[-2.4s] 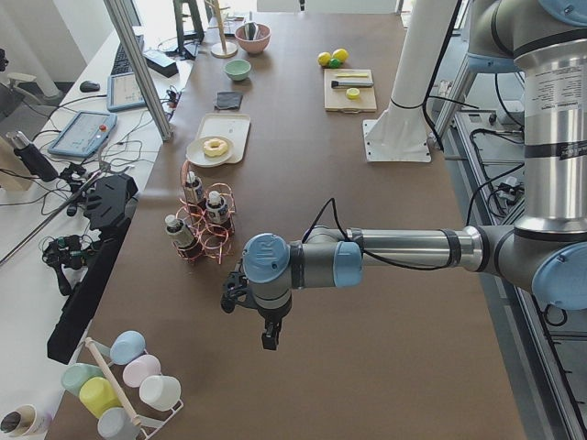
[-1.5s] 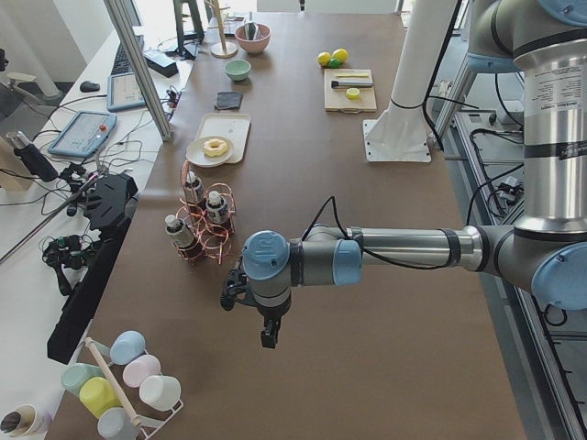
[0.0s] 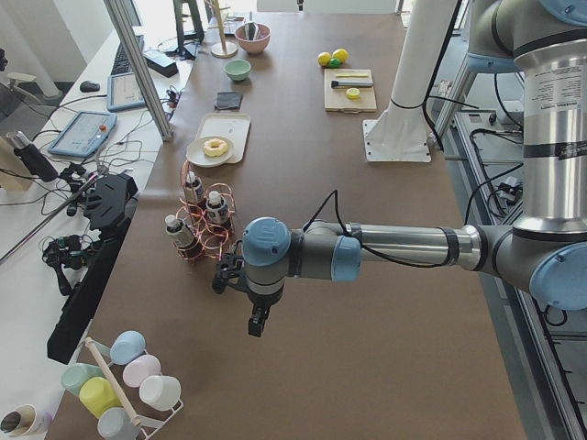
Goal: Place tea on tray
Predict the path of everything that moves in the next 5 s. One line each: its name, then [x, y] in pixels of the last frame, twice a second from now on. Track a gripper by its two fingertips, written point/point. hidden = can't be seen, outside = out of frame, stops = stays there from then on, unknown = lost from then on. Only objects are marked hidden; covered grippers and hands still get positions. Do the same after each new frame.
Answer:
robot's left gripper: [259, 329]/[270, 295] [241, 300]/[259, 270] [223, 261]/[241, 234] [222, 231]/[234, 206] [221, 215]/[229, 191] [216, 204]/[223, 183] [213, 204]/[219, 184] [212, 207]/[218, 189] [210, 209]/[216, 191] [211, 204]/[214, 194] [204, 194]/[207, 186]
robot's right gripper: [298, 13]/[296, 7] [294, 8]/[291, 2] [288, 5]/outside stops

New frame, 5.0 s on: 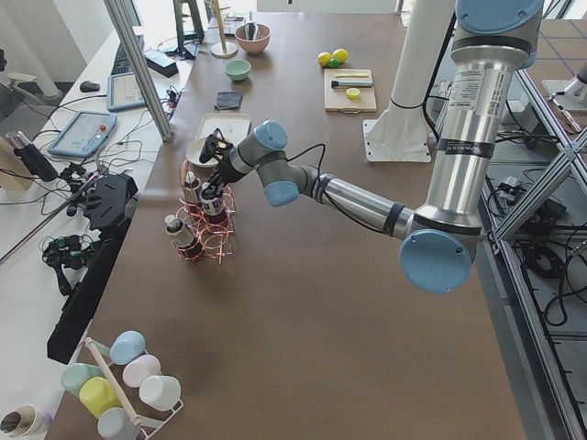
tea bottle with white cap: [213, 204] [206, 189] [215, 174] [237, 157] [262, 141] [286, 125] [291, 122] stops
robot's left gripper: [205, 195]/[207, 187] [194, 173]/[198, 165] [202, 157]/[206, 149] [224, 132]/[228, 126] [262, 104]/[266, 100] [285, 103]/[289, 99] [290, 103]/[293, 99] [290, 103]/[293, 99] [288, 103]/[297, 92] [277, 97]/[287, 84] [270, 137]/[279, 119]
robot's right gripper: [287, 6]/outside [287, 6]/outside [287, 6]/outside [287, 6]/outside [287, 6]/outside [287, 6]/outside [287, 6]/outside [287, 6]/outside [287, 6]/outside [284, 5]/outside [278, 14]/[275, 9]

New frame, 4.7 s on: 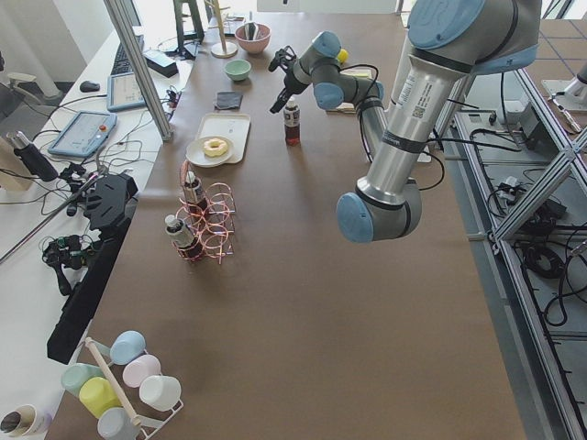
robot's left gripper: [272, 111]/[282, 96] [268, 159]/[278, 141] [265, 234]/[278, 211] [263, 287]/[278, 260] [262, 304]/[277, 276] [265, 315]/[279, 286] stops
robot's right gripper: [282, 6]/outside [276, 21]/[274, 16] [274, 45]/[272, 40] [283, 74]/[284, 64] [289, 98]/[291, 86] [288, 109]/[290, 97] [283, 112]/[284, 101] [283, 109]/[283, 99] [284, 108]/[284, 99] [285, 109]/[286, 100] [286, 108]/[286, 103]

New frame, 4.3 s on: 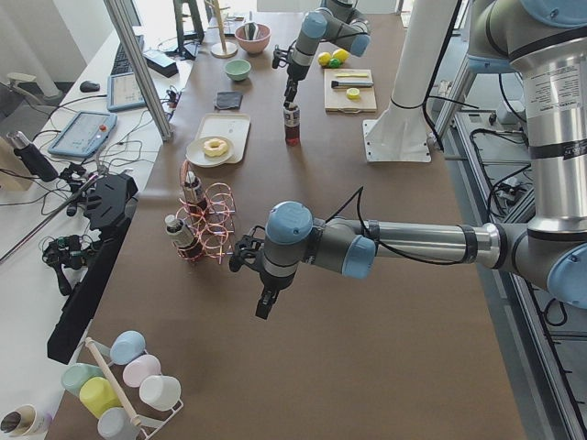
tea bottle with white cap: [292, 125] [288, 120] [283, 114] [272, 109] [242, 103] [226, 100] [226, 103] stops
robot's left gripper: [264, 314]/[278, 284] [264, 313]/[277, 284] [263, 312]/[277, 283] [264, 311]/[277, 282] [264, 308]/[278, 278] [262, 304]/[277, 275] [261, 302]/[275, 274] [261, 303]/[276, 274] [262, 302]/[276, 274] [267, 307]/[280, 277] [273, 316]/[284, 285]
robot's right gripper: [285, 108]/[285, 99] [286, 109]/[286, 102] [286, 105]/[286, 100] [265, 88]/[265, 84] [228, 83]/[229, 79] [214, 86]/[216, 82] [215, 90]/[217, 86] [216, 91]/[217, 86] [213, 88]/[216, 77] [213, 68]/[218, 58] [233, 35]/[236, 27]

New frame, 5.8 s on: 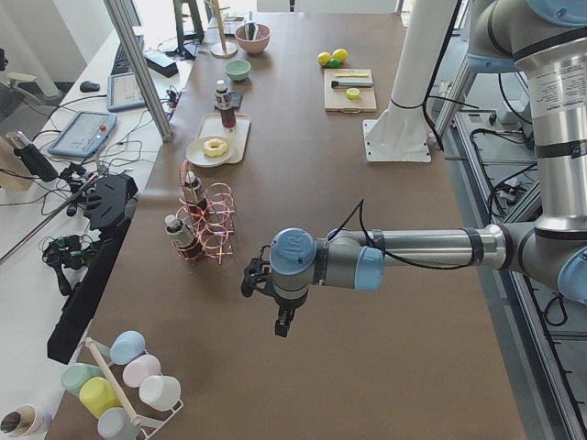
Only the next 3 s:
robot's left gripper: [284, 329]/[294, 297] [295, 343]/[303, 310] [300, 351]/[307, 317] stops
robot's right gripper: [289, 14]/[287, 5] [298, 13]/[298, 5] stops

